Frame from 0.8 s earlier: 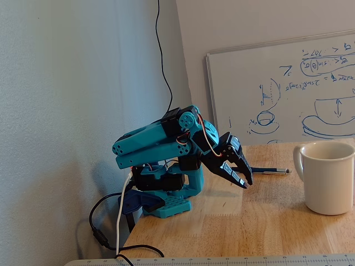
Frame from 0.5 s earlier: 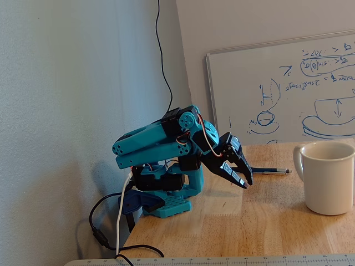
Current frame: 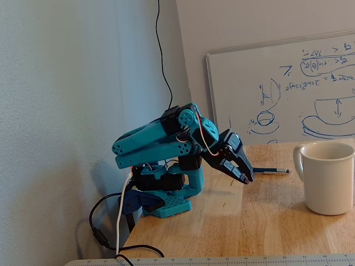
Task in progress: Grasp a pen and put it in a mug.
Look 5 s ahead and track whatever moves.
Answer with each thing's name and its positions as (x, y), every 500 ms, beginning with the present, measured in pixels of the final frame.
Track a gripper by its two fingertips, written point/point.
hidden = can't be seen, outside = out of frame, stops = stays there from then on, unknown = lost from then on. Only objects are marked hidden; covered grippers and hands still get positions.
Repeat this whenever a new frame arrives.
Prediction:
blue and black pen: (258, 171) (258, 171) (258, 171) (258, 171) (261, 169) (271, 162) (281, 155) (294, 117) (307, 89) (318, 111) (327, 155)
black robot gripper: (248, 183)/(253, 181) (252, 172)/(253, 169) (255, 172)/(256, 166) (256, 178)/(258, 170) (260, 176)/(261, 172) (271, 167)/(274, 163) (282, 158)/(286, 155) (296, 120)/(298, 118) (309, 93)/(310, 92) (319, 115)/(320, 114) (323, 128)/(325, 131)

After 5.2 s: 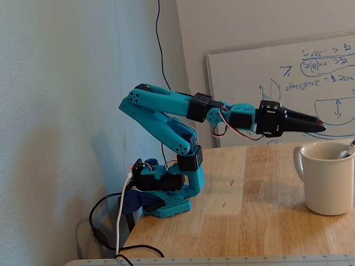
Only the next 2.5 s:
black robot gripper: (323, 124)/(326, 129) (316, 110)/(320, 104) (275, 146)/(278, 141) (250, 176)/(255, 172) (247, 187)/(252, 183) (245, 193)/(250, 189)

